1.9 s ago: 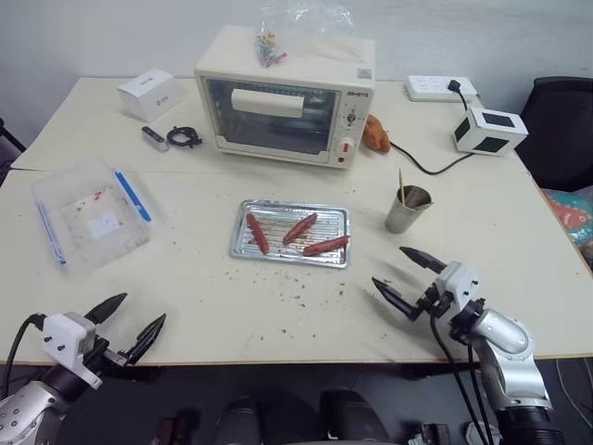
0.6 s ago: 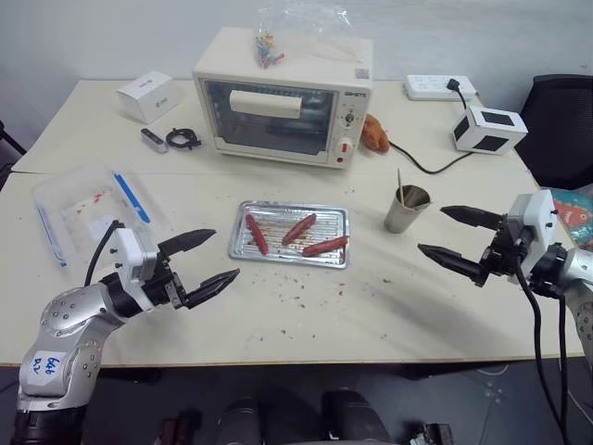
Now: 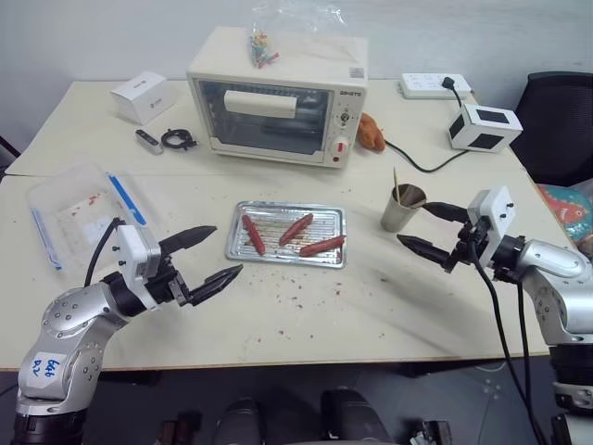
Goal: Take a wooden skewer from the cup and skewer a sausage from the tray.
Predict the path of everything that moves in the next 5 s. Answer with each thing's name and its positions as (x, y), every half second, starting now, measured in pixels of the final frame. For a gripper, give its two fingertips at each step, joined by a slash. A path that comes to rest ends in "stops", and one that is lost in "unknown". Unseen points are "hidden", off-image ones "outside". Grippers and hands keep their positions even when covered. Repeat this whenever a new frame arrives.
wooden skewer: (410, 210) (410, 210) (410, 210) (408, 210) (408, 211) (409, 213) (397, 163) (346, 149) (325, 163) (326, 159) (238, 211)
left gripper: (217, 227)/(244, 265) (218, 226)/(244, 263) (215, 230)/(241, 268) (213, 226)/(241, 263) (213, 226)/(240, 263) (213, 228)/(239, 266) (233, 215)/(258, 253) (289, 178)/(312, 219) (307, 160)/(323, 187) (308, 162)/(314, 171) (227, 214)/(231, 219)
right gripper: (397, 235)/(422, 205) (388, 229)/(414, 199) (399, 220)/(420, 195) (410, 210)/(419, 198) (417, 206)/(422, 199) (422, 203)/(426, 197) (431, 137)/(434, 132) (393, 117)/(396, 112) (373, 134)/(376, 128) (366, 137)/(372, 131) (398, 231)/(402, 204)

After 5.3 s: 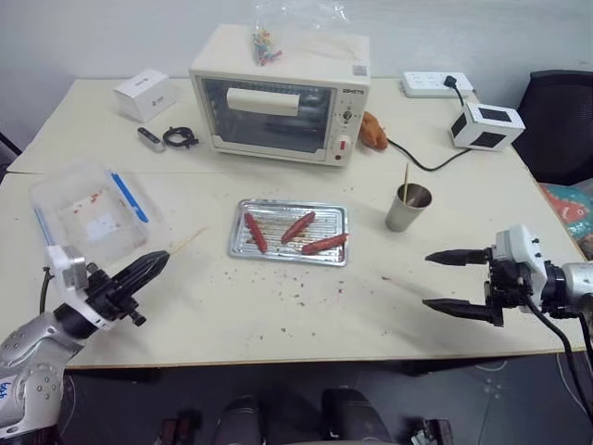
wooden skewer: (171, 252) (169, 251) (173, 251) (175, 248) (197, 256) (219, 264) (244, 267) (241, 264) (241, 263) (242, 265) (242, 268)
red sausage: (324, 246) (323, 245) (319, 245) (317, 246) (316, 249) (314, 253) (311, 257) (313, 256) stops
left gripper: (166, 251)/(170, 256) (163, 251)/(166, 256) (169, 250)/(173, 255) (172, 245)/(176, 249) (192, 253)/(195, 258) (211, 262)/(213, 267) (235, 264)/(236, 270) (234, 261)/(235, 266) (234, 260)/(235, 265) (235, 262)/(236, 268) (232, 264)/(233, 270)
right gripper: (423, 301)/(424, 259) (327, 260)/(331, 223) (312, 256)/(315, 229) (309, 256)/(309, 235) (309, 259)/(310, 240) (310, 261)/(312, 245) (309, 264)/(311, 250) (310, 264)/(313, 250) stops

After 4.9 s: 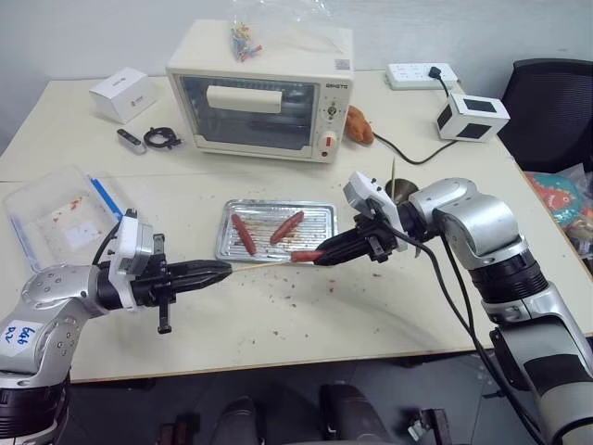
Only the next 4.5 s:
wooden skewer: (241, 269) (250, 265) (260, 261) (270, 261) (281, 260) (280, 257) (247, 252) (131, 202) (57, 199) (98, 225)
red sausage: (317, 255) (317, 254) (317, 254) (316, 256) (315, 257) (313, 252) (281, 241) (152, 179) (62, 177) (99, 209)
left gripper: (231, 266)/(232, 272) (240, 261)/(241, 267) (251, 259)/(252, 265) (260, 258)/(261, 264) (271, 257)/(272, 263) (269, 254)/(270, 261) (236, 251)/(237, 257) (120, 209)/(125, 212) (41, 202)/(54, 202) (44, 208)/(82, 200)
right gripper: (313, 263)/(317, 248) (313, 263)/(317, 248) (313, 264)/(317, 249) (311, 265)/(315, 250) (310, 266)/(314, 250) (315, 263)/(318, 241) (337, 247)/(332, 204) (361, 235)/(372, 181) (355, 236)/(379, 184) (350, 225)/(375, 173)

